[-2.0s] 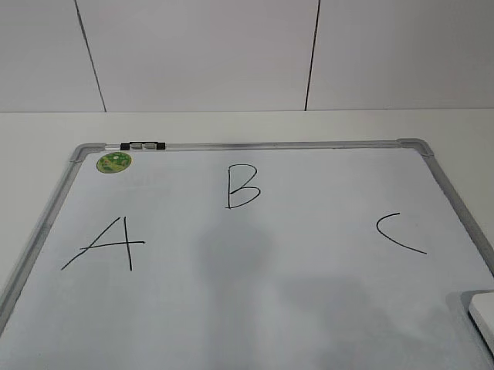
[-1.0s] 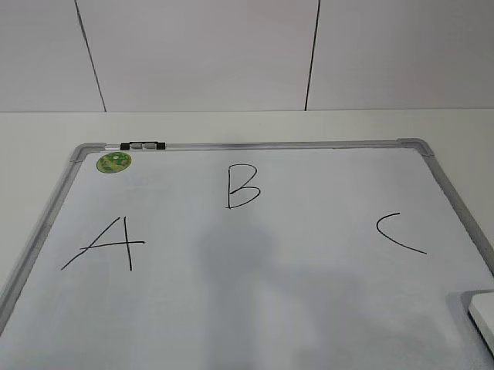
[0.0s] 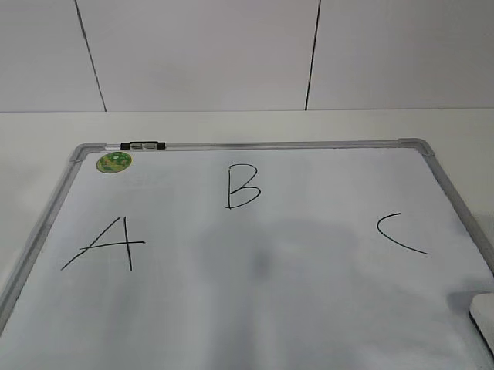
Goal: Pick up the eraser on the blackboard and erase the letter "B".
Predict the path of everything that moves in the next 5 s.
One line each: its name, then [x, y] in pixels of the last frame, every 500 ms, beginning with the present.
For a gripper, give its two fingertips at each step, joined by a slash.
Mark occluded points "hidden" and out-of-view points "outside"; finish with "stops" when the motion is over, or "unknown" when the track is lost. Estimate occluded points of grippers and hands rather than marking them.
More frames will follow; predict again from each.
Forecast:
robot's left gripper: outside outside/[19, 192] [50, 213]/[68, 214] [61, 220]/[79, 221] [68, 221]/[76, 221] [74, 223]/[76, 223] stops

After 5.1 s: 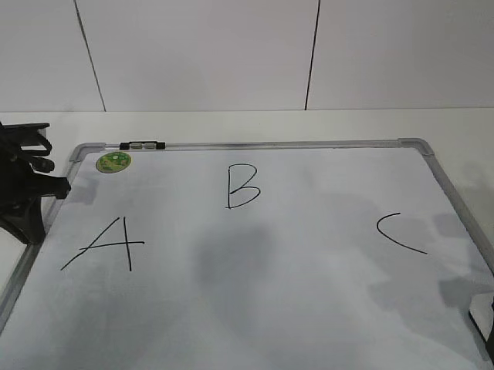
white board eraser: [488, 324] [489, 324] [489, 324] [487, 293] [467, 238] [386, 198] [304, 174] [272, 172] [268, 177] [251, 186] [224, 199]
robot's right gripper: outside outside outside outside [480, 231]/outside [363, 196]/[408, 192] [274, 169]/[312, 164] [247, 162]/[280, 158] [247, 173]/[279, 167] [245, 175]/[277, 169] [198, 201]/[231, 187]

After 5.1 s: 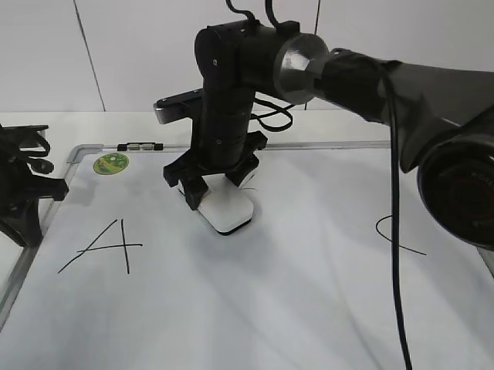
white board eraser: [218, 203] [240, 192] [278, 173] [276, 174] [244, 187] [216, 198] [267, 173] [276, 165] [289, 154] [363, 149] [461, 187]
robot's right gripper: [193, 204]/[226, 189] [212, 195]/[244, 181] [273, 168]/[304, 161] [250, 176]/[281, 167] [172, 211]/[208, 199] [194, 197]/[229, 189] [255, 171]/[287, 167] [254, 166]/[286, 164] [262, 145]/[296, 143] [318, 139]/[357, 137] [418, 172]/[465, 171]

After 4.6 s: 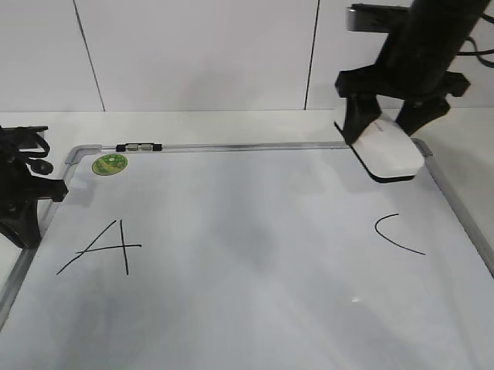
white board eraser: [380, 146] [461, 188] [464, 193] [464, 199] [456, 211] [456, 211] [455, 215] [452, 222] stops
robot's right gripper: [339, 137]/[380, 136] [434, 194]/[482, 193] [451, 187]/outside [437, 197]/[478, 197] [432, 207]/[472, 207] [432, 207]/[472, 208] [430, 216]/[470, 216] [428, 220]/[470, 220] [431, 215]/[479, 215] [434, 173]/[484, 175] [459, 125]/outside

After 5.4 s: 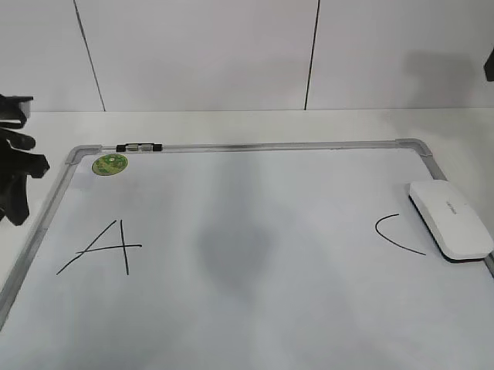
robot's left gripper: [47, 205]/[66, 206] [9, 154]/[31, 155] outside outside outside stops
robot's right gripper: [490, 77]/outside outside outside stops

